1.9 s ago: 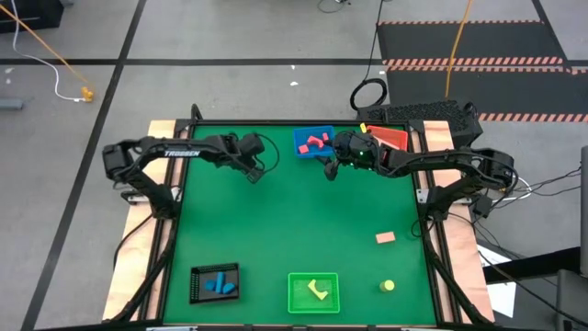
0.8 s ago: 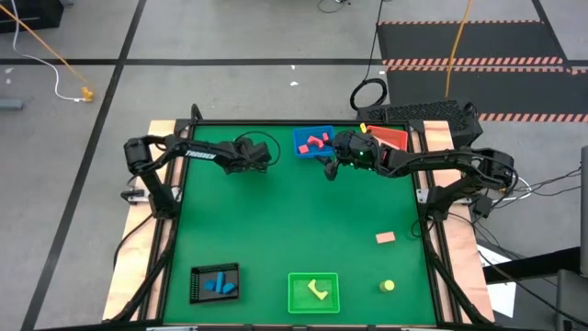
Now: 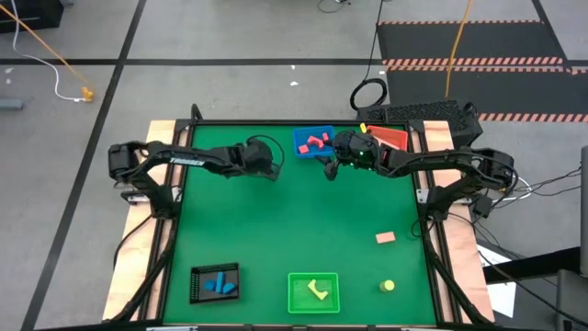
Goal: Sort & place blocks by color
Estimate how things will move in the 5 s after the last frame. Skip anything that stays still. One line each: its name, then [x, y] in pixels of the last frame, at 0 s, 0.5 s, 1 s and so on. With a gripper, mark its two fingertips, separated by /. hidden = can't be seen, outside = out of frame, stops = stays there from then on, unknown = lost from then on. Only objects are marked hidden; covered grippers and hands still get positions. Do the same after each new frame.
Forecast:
yellow cube block: hidden [299, 192] [299, 195] [285, 201] [285, 199] [292, 179] [301, 187] stops
robot's left gripper: [263, 160]/[269, 163] [301, 188]/[304, 194] [304, 189]/[305, 197] [289, 196]/[288, 206] [287, 195]/[287, 205] [296, 173]/[297, 181] [304, 181]/[304, 189] [307, 184]/[307, 191] stops
robot's right gripper: [314, 154]/[322, 141] [314, 153]/[322, 141] [307, 181]/[309, 170] [316, 244]/[306, 226] [304, 221]/[302, 201] [303, 195]/[310, 176] [304, 200]/[310, 179] [304, 198]/[310, 180] [304, 197]/[308, 182] [303, 192]/[306, 178] [304, 188]/[306, 179]

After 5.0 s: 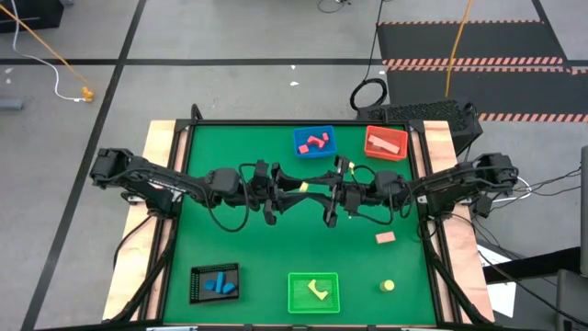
yellow cube block: [304, 187] [311, 174] [337, 156] [324, 236] [324, 272] [322, 287] [315, 300] [311, 297] stops
robot's left gripper: [308, 184]/[307, 196] [308, 180]/[308, 190] [308, 170]/[309, 179] [305, 166]/[308, 173] [304, 201]/[304, 208] [299, 231]/[298, 239] [297, 235]/[297, 244] [299, 231]/[298, 239] [301, 212]/[303, 220] [302, 206]/[304, 215] [302, 206]/[303, 215]
robot's right gripper: [304, 188]/[306, 179] [307, 177]/[310, 169] [339, 161]/[344, 155] [327, 240]/[327, 231] [326, 277]/[325, 270] [321, 293]/[321, 288] [323, 300]/[321, 289] [339, 268]/[339, 254] [379, 246]/[380, 232] [379, 243]/[379, 229] [381, 239]/[381, 228]

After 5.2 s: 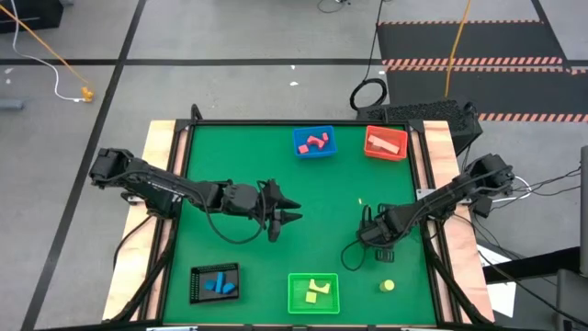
orange rectangular block: hidden hidden [361, 161] hidden hidden hidden [379, 143] stops
robot's left gripper: [301, 206]/[302, 216] [300, 204]/[301, 213] [299, 201]/[301, 210] [299, 201]/[301, 210] [298, 202]/[301, 210] [298, 202]/[300, 210] [298, 199]/[301, 207] stops
robot's right gripper: [379, 236]/[380, 230] [358, 214]/[360, 209] [372, 140]/[378, 136] [386, 130]/[392, 128] [382, 138]/[390, 135] [377, 136]/[389, 130] [348, 174]/[352, 167] [346, 243]/[345, 232] [372, 275]/[371, 265] [363, 273]/[361, 262] [365, 272]/[361, 259]

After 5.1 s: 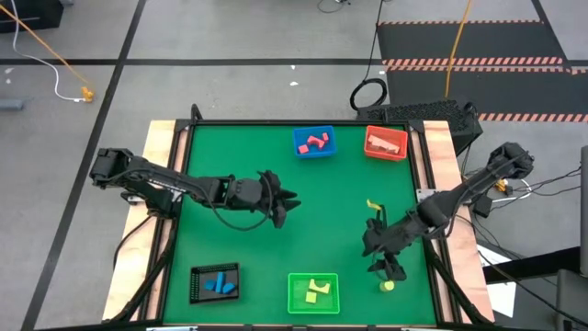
yellow cylinder block: [387, 286] [387, 286] [387, 286] [387, 286] hidden hidden [353, 287] [322, 293] [313, 297] [317, 298] [322, 299]
robot's left gripper: [297, 196]/[301, 203] [297, 199]/[300, 207] [296, 201]/[300, 209] [296, 202]/[300, 210] [296, 202]/[300, 210] [296, 202]/[300, 210] [296, 202]/[300, 210] [295, 203]/[299, 211] [294, 213]/[297, 221] [294, 219]/[296, 227] [284, 213]/[286, 223]
robot's right gripper: [368, 271]/[364, 257] [381, 288]/[377, 272] [387, 293]/[378, 274] [388, 294]/[379, 276] [388, 293]/[380, 278] [387, 290]/[383, 283] [354, 288]/[351, 280] [321, 295]/[318, 287] [313, 301]/[311, 292] [311, 299]/[307, 283] [323, 278]/[319, 260]

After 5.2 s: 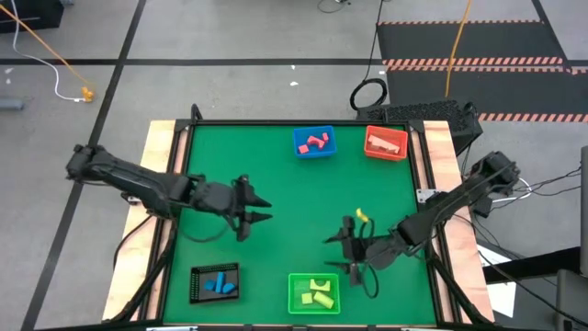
robot's left gripper: [272, 207]/[273, 217] [230, 190]/[229, 200] [209, 184]/[207, 192] [224, 200]/[221, 209] [229, 204]/[227, 213] stops
robot's right gripper: [325, 262]/[323, 244] [338, 245]/[337, 228] [348, 253]/[344, 236] [352, 250]/[347, 234] [354, 248]/[350, 232] [359, 245]/[354, 230] [356, 238]/[353, 222] [354, 198]/[361, 185] [354, 192]/[362, 179] stops

